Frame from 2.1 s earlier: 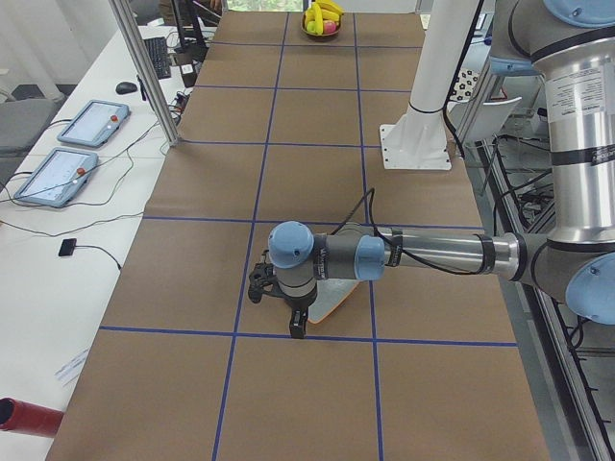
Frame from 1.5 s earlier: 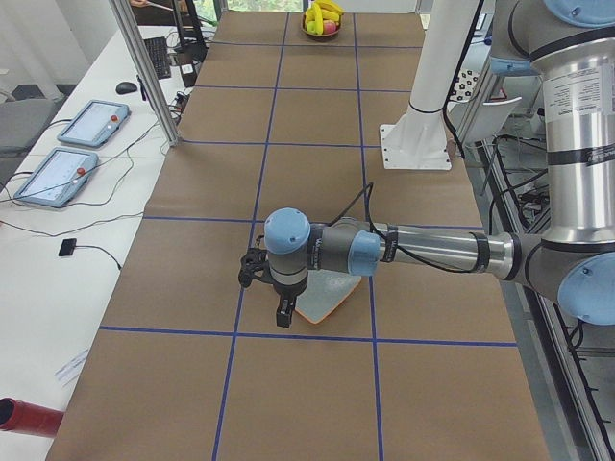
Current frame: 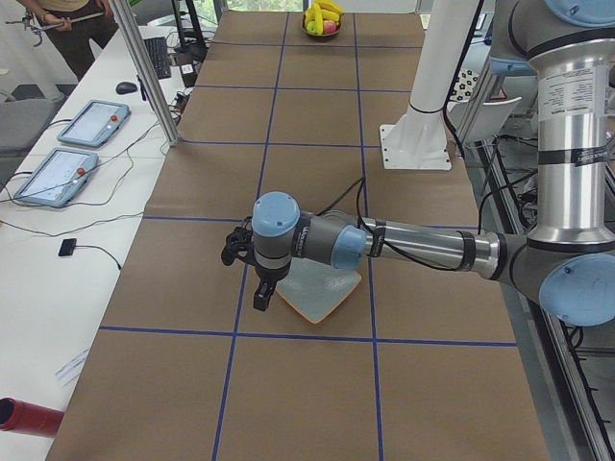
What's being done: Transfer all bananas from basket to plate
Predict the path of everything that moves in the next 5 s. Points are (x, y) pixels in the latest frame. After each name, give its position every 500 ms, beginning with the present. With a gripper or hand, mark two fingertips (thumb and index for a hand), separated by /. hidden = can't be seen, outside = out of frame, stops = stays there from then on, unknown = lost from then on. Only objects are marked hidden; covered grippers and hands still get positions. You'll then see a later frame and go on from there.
yellow banana: (317, 18) (317, 18) (317, 18) (317, 18) (317, 18) (307, 13) (295, 7) (284, 12) (273, 28) (267, 43) (269, 58)
person's right hand: (65, 22)/(70, 29) outside outside outside outside outside (78, 21)/(76, 30) (69, 28)/(66, 37) (55, 39)/(50, 50) (45, 47)/(38, 59) outside
person's left hand: (103, 10)/(108, 16) outside outside outside outside outside outside outside outside (78, 30)/(85, 36) outside
robot's left gripper: (264, 306)/(277, 275) (264, 307)/(277, 276) (264, 307)/(277, 277) (264, 308)/(277, 277) (264, 310)/(278, 279) (265, 311)/(278, 280) (253, 302)/(270, 273) (230, 280)/(251, 253) (217, 241)/(238, 217) (226, 194)/(241, 170) (245, 156)/(245, 128)
robot's right gripper: (312, 2)/outside (322, 6)/(308, 0) (324, 15)/(309, 11) (327, 20)/(313, 18) (325, 21)/(314, 20) (317, 18)/(310, 16) (304, 9)/(298, 6) (285, 12)/(280, 9) (271, 30)/(267, 27) (267, 51)/(264, 47) (269, 69)/(267, 65)

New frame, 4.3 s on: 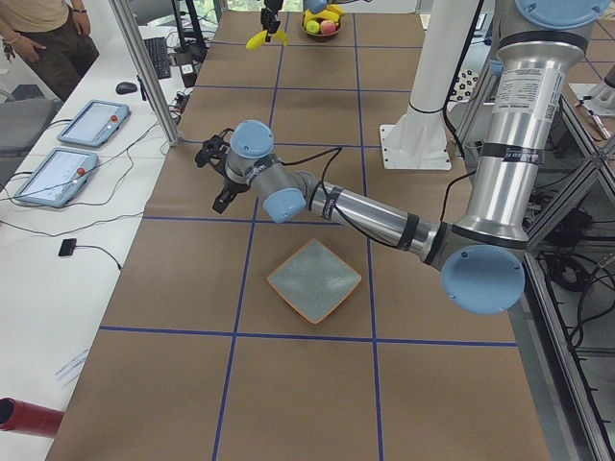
yellow banana: (266, 37) (268, 53) (270, 68) (272, 83) (281, 92) hidden hidden hidden hidden hidden hidden
person's right hand: (45, 47)/(38, 59) outside outside outside (13, 114)/(16, 120) (26, 111)/(29, 116) (42, 107)/(46, 112) (57, 103)/(62, 107) (90, 93)/(96, 97) (126, 82)/(134, 86) (127, 82)/(136, 87)
person's left hand: (78, 30)/(85, 36) outside outside outside outside outside outside (61, 93)/(68, 96) (58, 93)/(59, 96) (53, 93)/(48, 97) (56, 93)/(51, 97)
robot's left gripper: (221, 209)/(240, 186) (238, 169)/(243, 141) (260, 140)/(256, 114) (279, 120)/(273, 96) (288, 110)/(281, 85) (287, 108)/(280, 83) (288, 106)/(282, 88) (288, 103)/(285, 94) (288, 102)/(285, 93) (283, 101)/(280, 92) (264, 101)/(260, 92)
robot's right gripper: (267, 44)/(264, 40) (268, 64)/(265, 59) (272, 79)/(269, 74) (277, 91)/(273, 83) (288, 100)/(284, 92) (297, 103)/(292, 95) (300, 103)/(295, 95) (300, 97)/(295, 88) (303, 99)/(294, 83) (302, 94)/(294, 78) (300, 87)/(292, 73)

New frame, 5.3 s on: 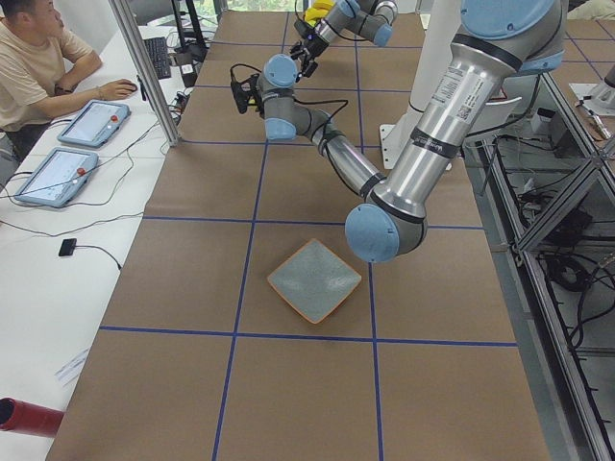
yellow banana: hidden hidden hidden hidden (312, 273) (314, 278) (316, 283) stops
robot's left gripper: (257, 112)/(254, 102) (271, 150)/(269, 140) (293, 197)/(292, 186) (292, 250)/(290, 238) (292, 271)/(290, 259) (293, 275)/(291, 253) (283, 255)/(285, 223) (268, 229)/(274, 198) (262, 223)/(268, 192) stops
robot's right gripper: (293, 82)/(285, 69) (277, 64)/(271, 53) (271, 42)/(264, 31) (272, 28)/(264, 18) (272, 26)/(264, 16) (271, 24)/(263, 14) (272, 17)/(263, 7) (291, 7)/outside (312, 4)/outside (322, 1)/outside (323, 4)/outside

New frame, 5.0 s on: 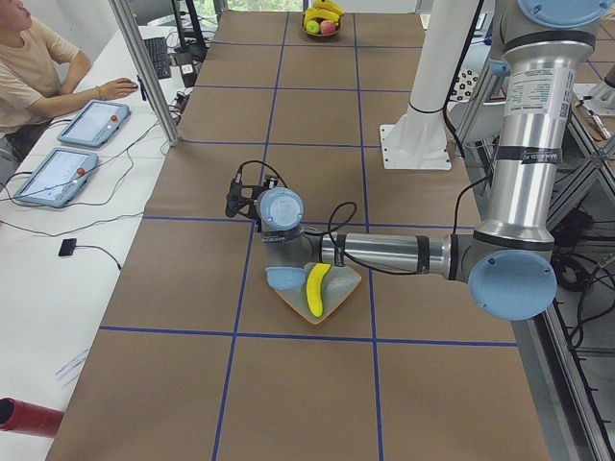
yellow banana: (329, 7) (329, 7) (329, 6) (329, 5) (326, 3) (319, 1) (309, 1) (300, 1) (283, 20) (267, 39) (264, 62)
person's right hand: (127, 82)/(137, 85) (127, 82)/(137, 85) (132, 75)/(142, 78) (147, 53)/(156, 54) (154, 45)/(164, 46) (150, 53)/(160, 55) (139, 68)/(149, 71) (128, 83)/(138, 86) stops
person's left hand: (61, 93)/(57, 98) (64, 91)/(60, 97) (66, 89)/(63, 95) (69, 86)/(66, 93) (70, 83)/(66, 91) (69, 84)/(65, 90) stops
robot's left gripper: (259, 220)/(265, 189) (259, 220)/(265, 189) (258, 220)/(265, 189) (258, 220)/(265, 189) (258, 222)/(264, 191) (256, 220)/(263, 189) (237, 203)/(242, 173) (226, 195)/(232, 166) (244, 157)/(252, 130) (263, 130)/(272, 105) (275, 118)/(284, 94)
robot's right gripper: (323, 4)/outside (322, 6)/outside (322, 8)/(323, 2) (323, 10)/(323, 7) (319, 7)/(319, 3) outside outside outside (268, 11)/(271, 9) (252, 35)/(256, 34) (254, 60)/(258, 60)

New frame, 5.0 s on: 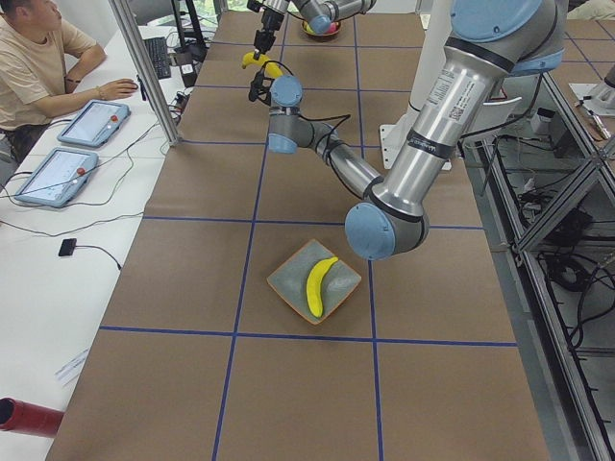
yellow banana: (264, 63) (272, 73) (280, 82) (287, 91) (288, 96) (283, 112) (272, 137) (257, 180) (259, 207) (267, 227) (276, 248)
robot's left gripper: (276, 118)/(285, 94) (283, 115)/(292, 91) (296, 111)/(306, 87) (301, 109)/(311, 86) (305, 104)/(311, 91) (304, 109)/(309, 99) (292, 143)/(297, 133) (275, 193)/(283, 183) (283, 235)/(294, 228) (288, 264)/(300, 260) (280, 270)/(300, 269)
robot's right gripper: (255, 61)/(259, 61) (270, 76)/(274, 78) (278, 83)/(281, 86) (285, 87)/(287, 90) (287, 88)/(289, 91) (282, 77)/(286, 85) (269, 70)/(275, 71) (271, 57)/(275, 53) (283, 38)/(284, 31) (293, 26)/(291, 18) (294, 22)/(292, 14)

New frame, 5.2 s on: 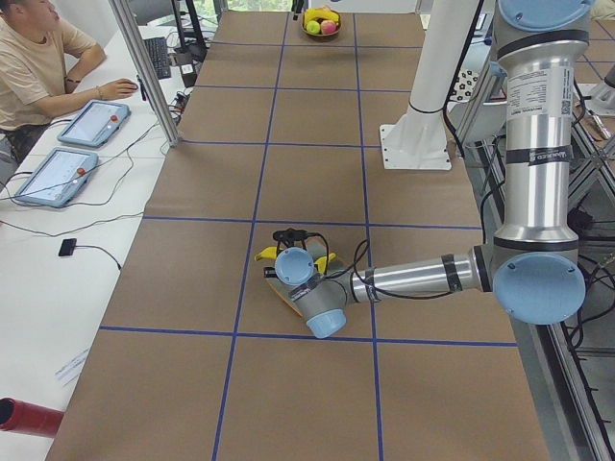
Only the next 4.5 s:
yellow banana: (279, 255) (286, 262) (294, 269) (300, 275) stops
robot's left gripper: (277, 274)/(302, 273) (268, 272)/(298, 269) (251, 244)/(278, 232) (245, 231)/(270, 216) stops
robot's right gripper: (294, 22)/(292, 14) (294, 19)/(292, 12) (299, 15)/(296, 7) (317, 12)/(312, 5) (321, 13)/(317, 5) (318, 20)/(316, 10) stops

